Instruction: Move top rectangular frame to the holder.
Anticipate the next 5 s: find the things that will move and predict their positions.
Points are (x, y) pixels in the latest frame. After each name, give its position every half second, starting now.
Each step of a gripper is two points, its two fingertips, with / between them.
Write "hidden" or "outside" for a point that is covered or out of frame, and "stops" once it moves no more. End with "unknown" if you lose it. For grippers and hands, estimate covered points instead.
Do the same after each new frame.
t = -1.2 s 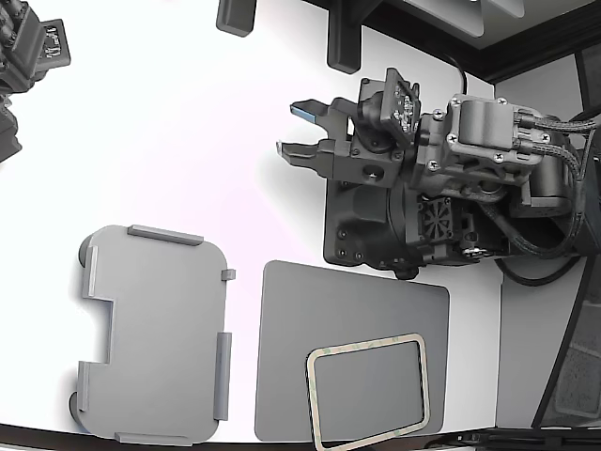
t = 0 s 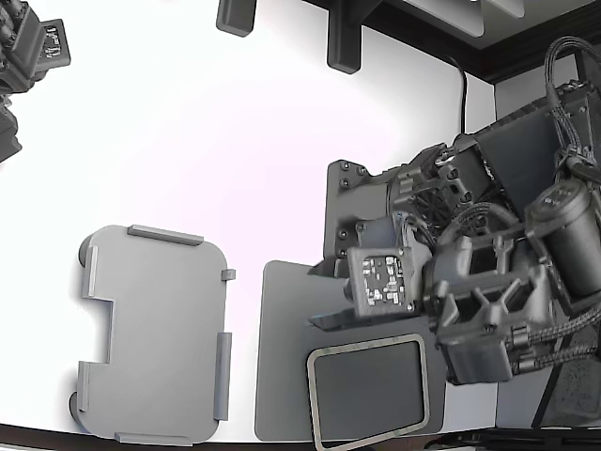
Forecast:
beige rectangular frame: (369, 391) (369, 391) (369, 391) (369, 391) (369, 391) (369, 391) (350, 412) (293, 436) (197, 371) (168, 352) (158, 345)
black two-finger gripper: (308, 272)/(309, 321) (334, 314)/(337, 355) (347, 338)/(351, 374) (342, 336)/(347, 370) (337, 334)/(343, 367) (337, 341)/(341, 358) (334, 358)/(334, 365) (308, 371)/(304, 378) (241, 321)/(236, 323) (218, 312)/(213, 314) (212, 307)/(207, 309)

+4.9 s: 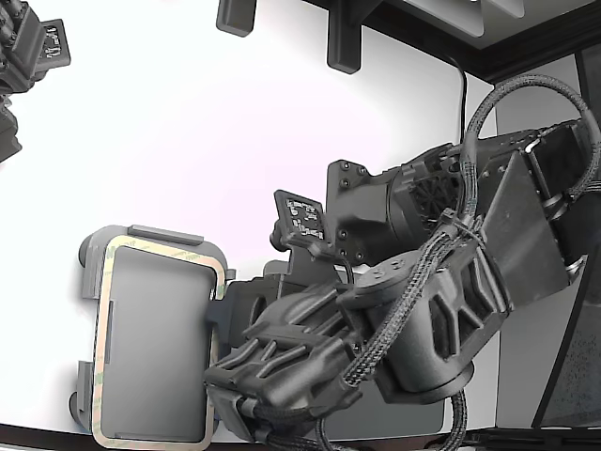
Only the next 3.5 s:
black two-finger gripper: (211, 309)/(207, 311) (213, 300)/(208, 302) (215, 300)/(210, 302) (212, 298)/(208, 299) (214, 300)/(204, 297) (223, 284)/(206, 277) (274, 170)/(258, 194) (304, 101)/(290, 144)

